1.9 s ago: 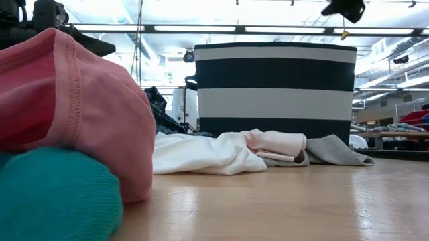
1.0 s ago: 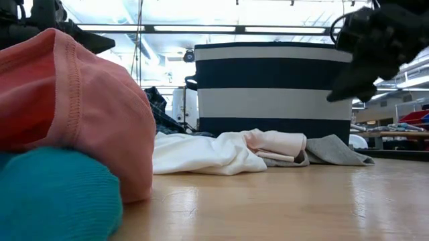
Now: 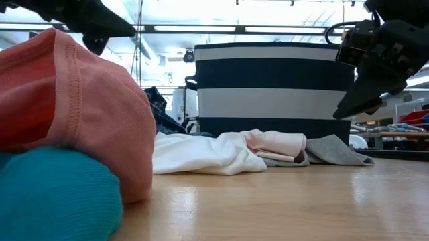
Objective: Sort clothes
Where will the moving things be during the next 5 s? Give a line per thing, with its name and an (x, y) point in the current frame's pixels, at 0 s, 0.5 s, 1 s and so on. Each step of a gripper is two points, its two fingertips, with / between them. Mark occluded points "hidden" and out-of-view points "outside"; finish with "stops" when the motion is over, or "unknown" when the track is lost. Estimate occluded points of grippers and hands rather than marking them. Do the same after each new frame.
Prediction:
white garment: (196, 154) (196, 154) (196, 154) (197, 154) (199, 154) (200, 150) (190, 122) (197, 70) (221, 27) (223, 14) (239, 12)
robot's left gripper: (136, 31)/(136, 31) (160, 38)/(159, 34) (164, 75)/(165, 65) (160, 104)/(161, 96) (151, 155)/(152, 153) (171, 133)/(172, 133) (179, 72)/(179, 72) (199, 10)/(199, 10) outside outside outside
robot's right gripper: (339, 109)/(334, 118) (328, 93)/(322, 102) (325, 87)/(318, 97) (325, 88)/(318, 97) (324, 87)/(318, 97) (324, 87)/(318, 97) (325, 88)/(319, 98) (324, 87)/(318, 96) (323, 86)/(318, 96) (323, 85)/(317, 94) (320, 90)/(314, 98)

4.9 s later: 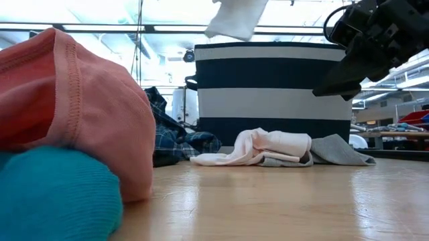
white garment: (237, 8) (244, 28) hidden hidden hidden hidden hidden hidden hidden hidden hidden
robot's left gripper: outside outside (243, 57)/(243, 57) (250, 102)/(253, 102) (247, 89)/(252, 88) (235, 55)/(239, 53) (213, 32)/(216, 27) (199, 9)/outside (153, 37)/(149, 29) (139, 71)/(136, 66) (131, 87)/(127, 84)
robot's right gripper: (320, 86)/(314, 95) (317, 91)/(311, 99) (316, 90)/(310, 98) (316, 89)/(310, 97) (316, 89)/(309, 97) (316, 89)/(309, 97) (316, 89)/(309, 97) (318, 88)/(312, 97) (320, 86)/(312, 95) (297, 103)/(294, 109) (277, 147)/(276, 147)

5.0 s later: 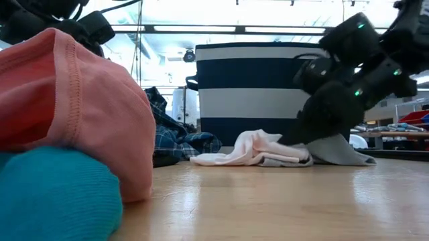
pale pink garment: (255, 149) (215, 147) (216, 112) (234, 25) (268, 23) (306, 42) hidden hidden hidden hidden hidden
gray garment: (318, 152) (287, 154) stops
striped fabric basket: (276, 98) (276, 98) (276, 98) (276, 98) (276, 98) (276, 98) (270, 100) (264, 100) stops
robot's right gripper: (277, 147)/(276, 147) (229, 134)/(229, 134) (220, 59)/(220, 59) outside outside (294, 5)/(294, 5) (281, 71)/(281, 71) (271, 97)/(271, 97) (274, 129)/(274, 129) (271, 114)/(275, 116) (273, 62)/(280, 69)

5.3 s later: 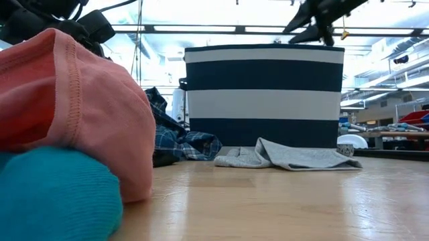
robot's left gripper: (132, 86)/(128, 83) (132, 86)/(128, 83) (133, 84)/(129, 80) (142, 67)/(140, 61) (145, 61)/(143, 56) (144, 61)/(141, 54) (129, 93)/(131, 91) (122, 102)/(120, 100) (120, 128)/(117, 129) (127, 129)/(126, 132) (134, 121)/(134, 121)
robot's right gripper: (282, 33)/(288, 42) (309, 10)/(310, 23) (318, 28)/(316, 43) (315, 71)/(313, 82) (299, 107)/(297, 114) (277, 118)/(275, 122) (271, 117)/(270, 122) stops

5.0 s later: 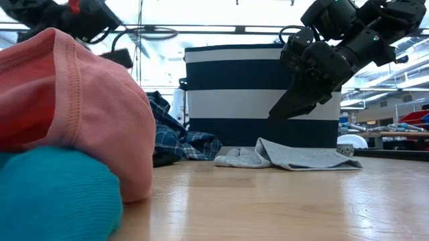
robot's left gripper: (134, 121)/(134, 121) (169, 40)/(169, 40) outside outside (234, 43)/(235, 42) (223, 67)/(227, 65) (211, 50)/(214, 47) (193, 11)/(194, 7) (144, 19)/(143, 12) (107, 70)/(102, 64) (88, 101)/(82, 95)
robot's right gripper: (270, 116)/(269, 121) (270, 116)/(269, 121) (269, 115)/(268, 119) (266, 110)/(265, 115) stops

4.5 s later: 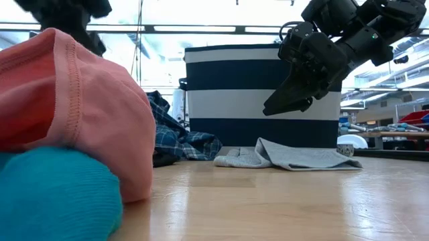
black garment: (137, 155) (137, 155) (137, 155) (142, 155) (157, 140) (175, 104) (224, 47) (250, 42) (271, 39) hidden hidden
robot's left gripper: (107, 70)/(102, 64) (88, 101)/(82, 95) (61, 137)/(51, 133) (74, 156)/(71, 155) (118, 115)/(118, 115) (183, 37)/(183, 37) outside outside (266, 16)/(266, 16) (275, 79)/(275, 79) (273, 104)/(273, 104)

